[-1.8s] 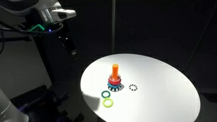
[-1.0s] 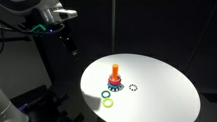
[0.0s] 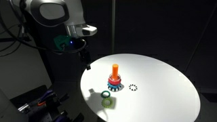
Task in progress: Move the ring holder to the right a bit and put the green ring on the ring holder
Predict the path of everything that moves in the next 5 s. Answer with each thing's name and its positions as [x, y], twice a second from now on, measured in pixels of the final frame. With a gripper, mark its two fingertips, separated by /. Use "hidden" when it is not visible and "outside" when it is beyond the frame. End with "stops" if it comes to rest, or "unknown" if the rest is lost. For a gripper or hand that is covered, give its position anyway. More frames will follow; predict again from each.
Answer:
ring holder with orange post: [115, 79] [115, 79] [115, 79] [115, 79] [115, 79] [115, 79] [115, 79] [116, 79] [117, 79] [121, 80] [124, 81]
gripper: [89, 70]/[84, 63] [96, 77]/[91, 69] [100, 80]/[94, 73] [100, 80]/[94, 73] [101, 82]/[95, 75] [103, 84]/[96, 77] [107, 84]/[101, 78] [113, 85]/[106, 79] [117, 86]/[111, 80] [121, 86]/[115, 80] [125, 87]/[119, 81]

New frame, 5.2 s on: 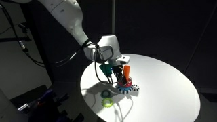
gripper: [125, 87]/[119, 81] [121, 88]/[115, 81] [116, 88]/[110, 82] [112, 90]/[107, 83] [109, 92]/[104, 84] [107, 91]/[102, 84] [106, 92]/[101, 85] [107, 93]/[102, 85] [105, 93]/[102, 87] [105, 91]/[104, 90] [107, 90]/[106, 89]

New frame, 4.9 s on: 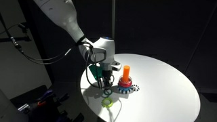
dark green ring: [108, 92] [110, 86] [114, 79] [118, 72] [122, 67] [126, 66] stops
gripper: [107, 90]/[106, 89] [109, 85]/[109, 83] [113, 77]/[112, 76] [117, 70]/[117, 69] [121, 66]/[121, 65] [125, 65]/[124, 64] [128, 65]/[127, 64] [127, 66]/[126, 65] [127, 65]/[126, 64] stops

